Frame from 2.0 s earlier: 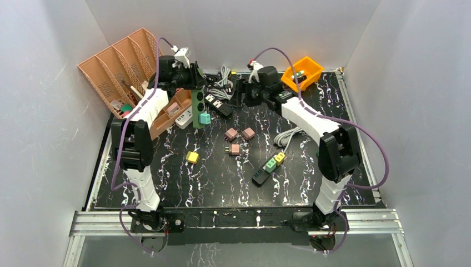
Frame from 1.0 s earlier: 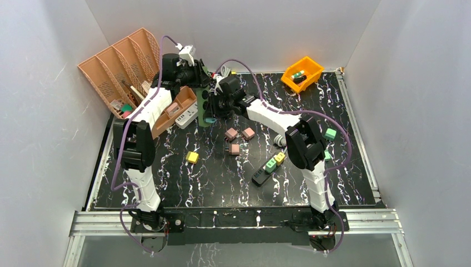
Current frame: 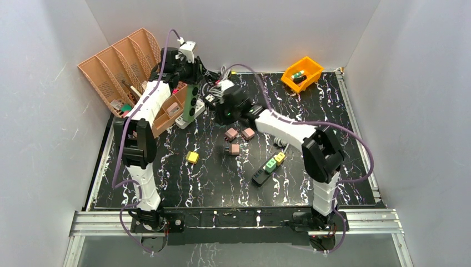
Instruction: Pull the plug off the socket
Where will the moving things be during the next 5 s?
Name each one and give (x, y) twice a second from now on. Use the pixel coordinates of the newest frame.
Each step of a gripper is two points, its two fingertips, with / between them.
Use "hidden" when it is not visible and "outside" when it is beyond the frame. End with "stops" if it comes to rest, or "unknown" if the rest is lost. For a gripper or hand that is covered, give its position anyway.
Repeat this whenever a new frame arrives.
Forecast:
green power strip: (191, 98) (192, 93) (194, 90) (203, 93) (205, 97) stops
black power strip: (268, 170) (268, 170) (268, 170) (268, 170) (268, 170) (268, 170) (268, 170) (268, 169) (268, 156) (269, 152) (268, 140)
yellow plug: (280, 158) (280, 158) (280, 158) (280, 158) (280, 158) (280, 158) (280, 158) (278, 157) (278, 144) (277, 139) (275, 121)
green plug: (271, 165) (271, 165) (271, 165) (271, 165) (271, 165) (271, 165) (271, 165) (275, 166) (276, 154) (276, 153) (278, 143)
robot's left gripper: (198, 76)/(203, 77) (198, 67)/(203, 68) (197, 66)/(203, 68) (210, 59)/(215, 60) (219, 70)/(227, 71) (190, 64)/(207, 64) (169, 48)/(193, 52) (194, 119)/(214, 121) (231, 160)/(247, 165) (252, 166)/(264, 172) (271, 163)/(274, 165)
robot's right gripper: (217, 120)/(222, 118) (211, 135)/(215, 135) (196, 133)/(206, 133) (234, 92)/(247, 95) (256, 109)/(271, 112) (280, 134)/(298, 141) (279, 153)/(297, 161) (273, 157)/(286, 163) (276, 153)/(281, 155) (275, 141)/(280, 143) (274, 142)/(279, 144)

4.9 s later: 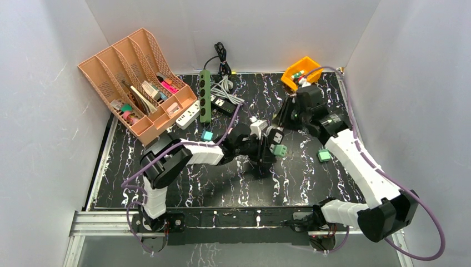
black power strip: (271, 147) (257, 104) (247, 92) (239, 90) (238, 90) (239, 89) (252, 89) (256, 90) (255, 92) (253, 92) (252, 90)
yellow plug: (277, 118) (268, 135) (232, 154) (200, 162) (194, 170) (198, 170) stops
green plug: (280, 150) (267, 106) (257, 96) (249, 92) (247, 92) (247, 91) (262, 94) (266, 93) (265, 95) (263, 96) (261, 95)
robot's left gripper: (272, 158)/(275, 159) (258, 109)/(262, 109) (245, 105)/(249, 105) (234, 95)/(239, 95) (233, 94)/(237, 94) (235, 94)/(239, 94) (252, 96)/(257, 97) stops
robot's right gripper: (274, 121)/(280, 123) (269, 131)/(274, 130) (225, 161)/(229, 159) (194, 166)/(198, 165) (189, 168)/(199, 165) (233, 115)/(246, 112) (267, 87)/(273, 101) (269, 82)/(267, 98) (267, 88)/(264, 104) (263, 94)/(262, 99) (261, 92)/(261, 97)

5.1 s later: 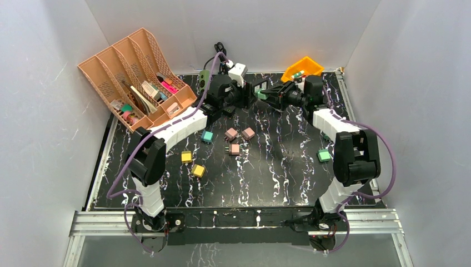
black power strip: (252, 90) (256, 87) (260, 87) (251, 82) (230, 83) (219, 93) (222, 99) stops
green plug: (261, 94) (264, 91) (269, 91) (278, 86) (310, 116) (314, 139) (312, 142) stops
pink plug: (231, 133) (231, 133) (231, 133) (231, 133) (231, 133) (231, 133) (231, 133) (231, 133) hidden (233, 133) (243, 138)
robot's left gripper: (249, 96)/(257, 98) (251, 97)/(258, 98) (258, 99)/(262, 100) (248, 91)/(253, 91) (225, 91)/(230, 89) (213, 102)/(227, 96) (205, 100)/(220, 93) (214, 143)/(231, 140) (223, 133)/(241, 130) (230, 130)/(247, 129) (247, 135)/(264, 135)
robot's right gripper: (261, 93)/(261, 97) (262, 91)/(264, 95) (266, 93)/(270, 96) (276, 89)/(280, 91) (311, 120)/(314, 124) (314, 136)/(315, 141) (311, 138)/(312, 144) (312, 131)/(316, 144) (312, 110)/(318, 123) stops

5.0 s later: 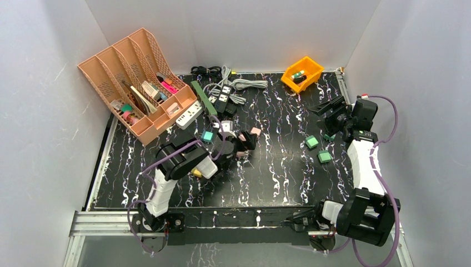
teal plug: (208, 136) (208, 136) (208, 136) hidden hidden (209, 138) (211, 143) (219, 151) (224, 153) stops
pink plug: (243, 138) (262, 143) stops
pink plug: (241, 152) (256, 156) stops
robot's left gripper: (240, 134)/(257, 134) (259, 136)/(276, 137) (226, 120)/(245, 122) (194, 130)/(213, 129) (201, 140)/(215, 138) (201, 134)/(217, 132) (202, 131)/(215, 130) (204, 135)/(213, 134) (217, 148)/(227, 147) (201, 133)/(221, 131) (165, 107)/(186, 103)

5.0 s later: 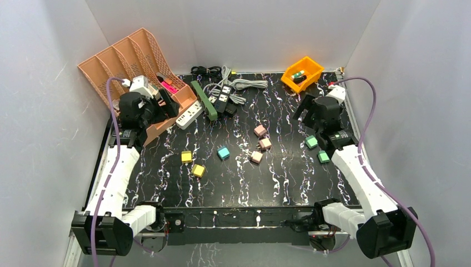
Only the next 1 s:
robot's left gripper: (158, 110)/(178, 104) (158, 108)/(179, 107) (167, 109)/(187, 112)
robot's right gripper: (299, 110)/(318, 118) (265, 124)/(282, 119) (265, 123)/(281, 117)

